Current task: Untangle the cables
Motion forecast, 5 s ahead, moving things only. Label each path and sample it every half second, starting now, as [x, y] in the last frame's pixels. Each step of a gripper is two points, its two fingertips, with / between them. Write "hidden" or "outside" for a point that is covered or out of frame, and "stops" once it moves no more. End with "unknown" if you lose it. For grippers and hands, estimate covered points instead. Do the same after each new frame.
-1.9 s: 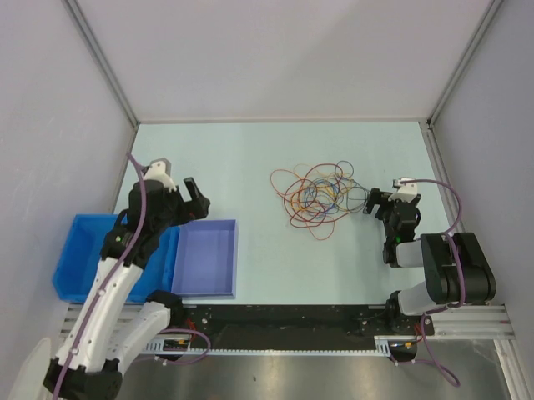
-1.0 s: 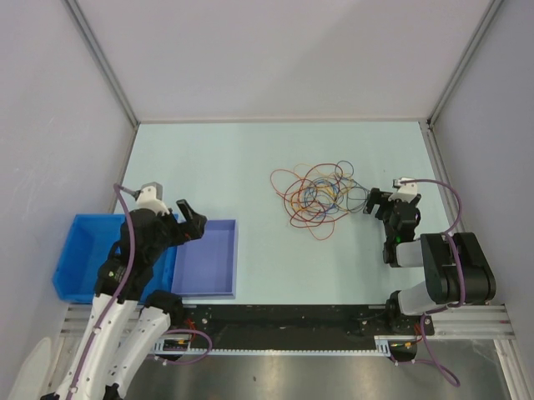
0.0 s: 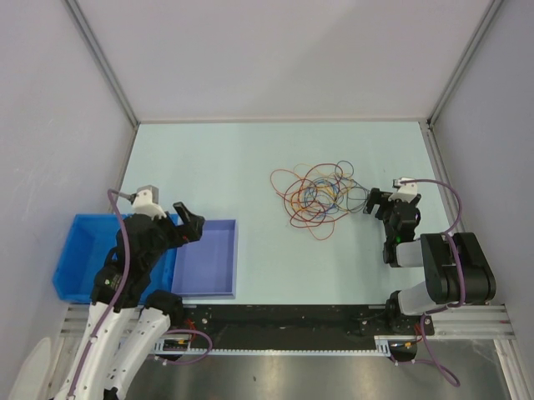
blue cable: [322, 196] [322, 196] [322, 196] [322, 196] [322, 196] [322, 196] [321, 193] [326, 169] [323, 199] [322, 210] [322, 210]
yellow cable: [320, 189] [320, 189] [320, 189] [320, 189] [320, 189] [320, 189] [320, 185] [325, 164] [318, 180] [316, 186] [316, 186]
robot's left gripper: [175, 225]/[202, 218] [177, 224]/[204, 218] [189, 214]/[215, 208] [235, 205]/[261, 207] [261, 208]/[285, 214] [261, 208]/[285, 214] [258, 208]/[283, 214] [258, 208]/[283, 213] [257, 211]/[282, 216] [268, 209]/[292, 214] [265, 212]/[289, 217]
robot's right gripper: [371, 194]/[398, 198] [370, 171]/[397, 177] [353, 168]/[377, 180] [335, 189]/[358, 200] [334, 207]/[353, 214] [334, 209]/[351, 214] [337, 196]/[337, 196] [360, 98]/[360, 98] [315, 174]/[343, 179] [330, 180]/[359, 187] [335, 195]/[362, 200]

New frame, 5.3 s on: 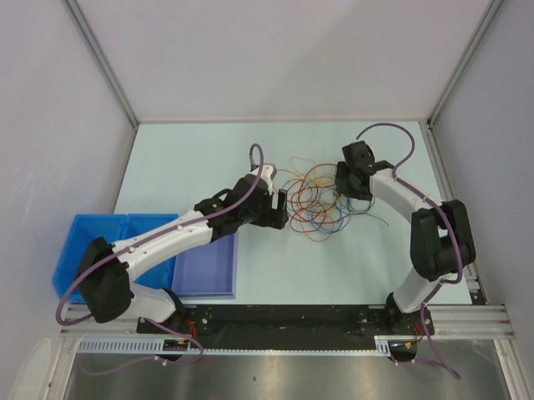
blue cable: [322, 210] [322, 210] [322, 210] [322, 210] [322, 210] [323, 169] [314, 163] [301, 174] [287, 192] [280, 212] [274, 222]
robot's left gripper: [263, 212]/[287, 218] [261, 212]/[286, 218] [257, 210]/[282, 215] [257, 210]/[282, 216] [257, 211]/[282, 217] [257, 208]/[283, 215] [253, 189]/[281, 196] [229, 203]/[256, 212] [228, 185]/[253, 200] [258, 178]/[277, 202] [276, 184]/[283, 194]
robot's right gripper: [340, 195]/[358, 197] [342, 189]/[343, 189] [330, 182]/[337, 182] [335, 200]/[355, 200] [337, 198]/[349, 199] [332, 154]/[332, 154] [331, 116]/[331, 116] [308, 157]/[308, 157] [305, 163]/[305, 163] [289, 185]/[289, 185] [283, 193]/[283, 193]

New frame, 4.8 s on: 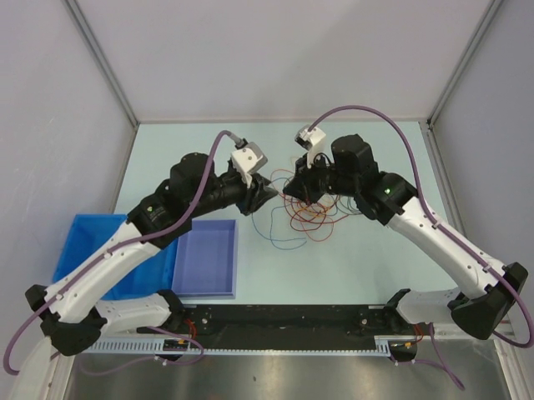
blue cable: [277, 218] [270, 226] [272, 227] [276, 228] [252, 206] [201, 192] [151, 202] [124, 208] hidden hidden hidden
robot's left gripper: [271, 183]/[277, 192] [279, 189]/[279, 189] [258, 170]/[278, 198] [276, 190]/[277, 191] [251, 169]/[251, 169] [183, 159]/[183, 159] [99, 172]/[99, 172] [45, 198]/[45, 198] [56, 207]/[56, 207] [43, 222]/[65, 190] [52, 216]/[75, 184]
robot's right gripper: [284, 190]/[284, 190] [283, 194]/[283, 194] [283, 197]/[283, 197] [284, 199]/[284, 199] [286, 189]/[312, 176] [287, 183]/[316, 175] [270, 191]/[297, 181] [251, 213]/[275, 203] [240, 233]/[263, 221] stops

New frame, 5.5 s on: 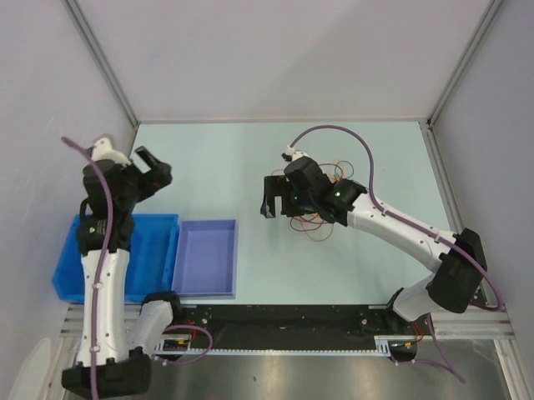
orange cable: [306, 201] [306, 201] [306, 201] [306, 201] [306, 201] [305, 202] [303, 184] [304, 173] [304, 185] [304, 198] [304, 198]
robot's left gripper: [142, 181]/[168, 166] [225, 184]/[251, 184] [256, 200]/[279, 202] [255, 215]/[278, 219] [254, 216]/[277, 219] [254, 215]/[277, 219] [256, 212]/[279, 215] [254, 211]/[276, 215] [262, 215]/[282, 223] [282, 219]/[301, 230] [292, 210]/[308, 217]
robot's right gripper: [263, 211]/[290, 208] [287, 214]/[314, 215] [287, 226]/[312, 225] [289, 222]/[310, 222] [293, 223]/[303, 223] [299, 223]/[299, 223] [301, 165]/[301, 165] [303, 127]/[303, 127] [303, 178]/[303, 178] [301, 182]/[301, 182] [299, 183]/[299, 183]

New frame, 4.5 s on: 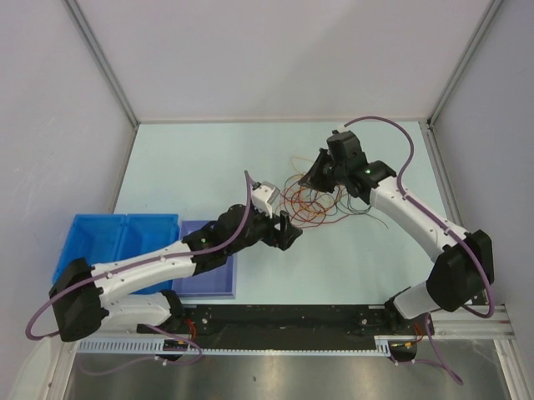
orange cable: [304, 198] [304, 198] [304, 197] [304, 197] [305, 198] [305, 197] [298, 184] [244, 144] [201, 167] [170, 183] [126, 179]
robot's left gripper: [282, 219]/[301, 230] [292, 210]/[308, 217] [304, 206]/[304, 206] [285, 191]/[285, 191] [281, 200]/[304, 211] [305, 210]/[305, 210] [293, 171]/[293, 171] [236, 67]/[236, 67] [224, 130]/[224, 130] [154, 145]/[154, 145] [83, 134]/[83, 134]
robot's right gripper: [301, 182]/[301, 182] [299, 183]/[299, 183] [301, 183]/[301, 183] [307, 185]/[307, 185] [302, 183]/[302, 183] [301, 183]/[301, 183] [310, 176]/[329, 189] [311, 192]/[331, 204] [310, 193]/[330, 205] [304, 196]/[324, 206] [296, 197]/[315, 207]

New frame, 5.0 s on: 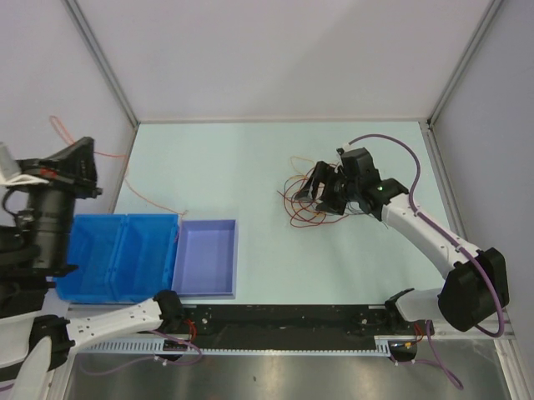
orange cable: [127, 179] [99, 180] [107, 193] [116, 207] [124, 221] [132, 234] [139, 245] [142, 254] [146, 255] [150, 259] [150, 261]
robot's left gripper: [91, 136]/[91, 136] [48, 131]/[48, 131] outside [51, 143]/[51, 143] [87, 177]/[87, 177] [109, 193]/[109, 193] [147, 195]/[147, 195] [133, 208]/[133, 208] [144, 218]/[144, 218] [150, 240]/[150, 240] [145, 246]/[155, 219]
robot's right gripper: [296, 197]/[316, 207] [293, 197]/[312, 207] [291, 198]/[310, 208] [291, 201]/[310, 210] [293, 206]/[313, 214] [289, 210]/[309, 218] [287, 213]/[307, 220] [287, 215]/[308, 221] [288, 218]/[310, 224] [289, 221]/[310, 226] [283, 224]/[304, 230]

